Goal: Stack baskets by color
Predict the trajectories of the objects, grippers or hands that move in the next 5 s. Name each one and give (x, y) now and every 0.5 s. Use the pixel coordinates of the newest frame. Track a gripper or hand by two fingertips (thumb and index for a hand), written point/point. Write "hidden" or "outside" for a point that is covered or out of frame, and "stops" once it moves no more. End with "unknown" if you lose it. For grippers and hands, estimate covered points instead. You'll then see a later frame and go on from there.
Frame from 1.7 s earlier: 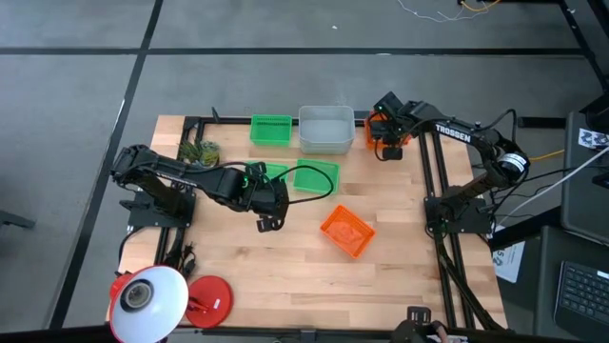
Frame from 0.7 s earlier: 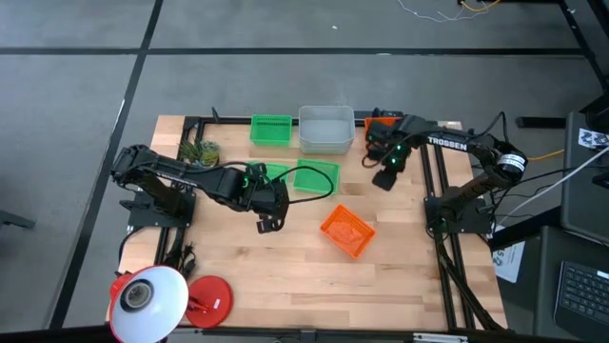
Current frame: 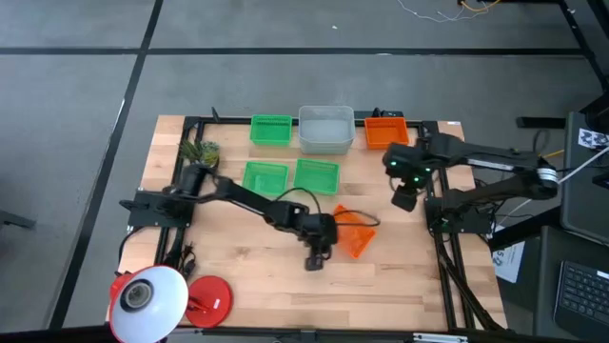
orange plastic basket: (350, 231) (370, 211) (378, 203) (378, 203) (378, 203) (378, 203) (378, 203) (377, 199) (375, 178) (388, 141) (393, 122)
robot's left gripper: (331, 251)/(331, 251) (340, 220)/(340, 220) (271, 197)/(271, 197) (249, 195)/(249, 195) (251, 192)/(251, 192) stops
robot's right gripper: (401, 198)/(405, 190) (410, 190)/(415, 183) (403, 183)/(409, 176) (386, 187)/(391, 179) (389, 195)/(396, 189) (385, 196)/(392, 190) (365, 205)/(370, 199) (361, 215)/(367, 208) (366, 203)/(366, 203) (391, 139)/(391, 139) (393, 136)/(393, 136)

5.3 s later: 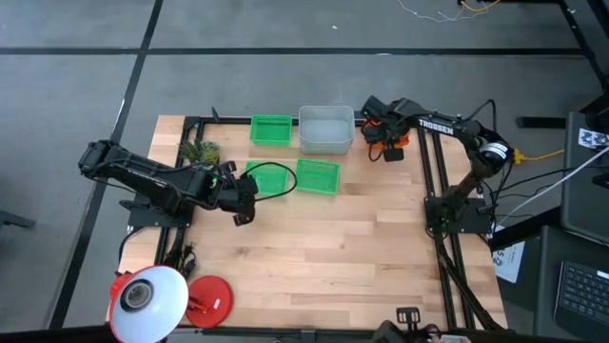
green plastic basket: (265, 178) (265, 178) (265, 178) (265, 178) (265, 178) (265, 178) (264, 178) (264, 157) (270, 123) (271, 127) (272, 129)
hand on the left: outside outside outside outside outside outside outside outside (230, 334)/(226, 326) (235, 322)/(230, 316) (237, 319)/(230, 314)
robot's left gripper: (252, 190)/(252, 190) (253, 190)/(253, 190) (253, 190)/(253, 190) (264, 194)/(264, 194) (270, 189)/(270, 189) (269, 187)/(268, 193) (271, 191)/(270, 197) (268, 171)/(268, 171) (271, 130)/(271, 130) (272, 133)/(272, 133) (272, 132)/(272, 136)
robot's right gripper: (388, 140)/(388, 140) (380, 139)/(380, 139) (383, 141)/(383, 134) (387, 154)/(391, 147) (395, 156)/(400, 150) (406, 172)/(411, 166) (406, 184)/(411, 178) (401, 184)/(405, 178) stops

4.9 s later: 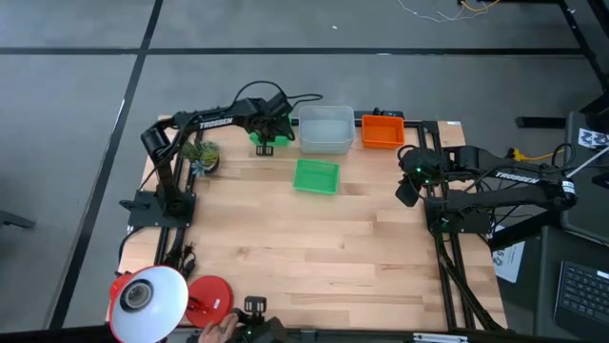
green plastic basket: (316, 176) (316, 176) (316, 176) (315, 175) (313, 169) (312, 165) (312, 164) (310, 168) (293, 146) (275, 125) (269, 119)
robot's left gripper: (272, 132)/(272, 135) (277, 134)/(277, 139) (318, 183)/(317, 187) (320, 190)/(319, 197) (319, 186)/(318, 193) (320, 184)/(318, 191) (316, 174)/(315, 181) (311, 182)/(311, 183) (293, 185)/(293, 185) (262, 138)/(262, 138) (267, 130)/(267, 130)

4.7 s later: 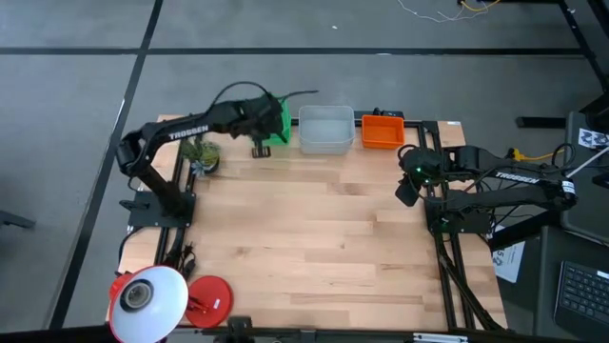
green plastic basket: (268, 116) (269, 121) (270, 126) stops
robot's left gripper: (269, 131)/(269, 131) (270, 133)/(270, 133) (271, 134)/(271, 137) (279, 126)/(280, 130) (260, 158)/(261, 161) (239, 179)/(240, 182) (240, 184)/(240, 187) (245, 193)/(245, 196) stops
robot's right gripper: (399, 183)/(403, 177) (399, 183)/(403, 177) (399, 183)/(403, 177) (399, 183)/(403, 177) (401, 186)/(403, 179) (400, 193)/(399, 185) (389, 197)/(388, 189) (384, 194)/(383, 186) stops

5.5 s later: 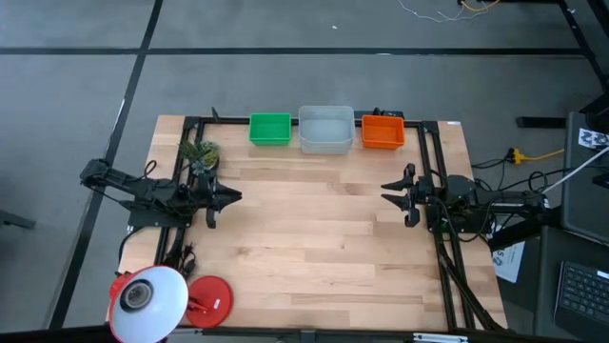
robot's left gripper: (242, 194)/(242, 197) (241, 207)/(240, 210) (243, 202)/(243, 206) stops

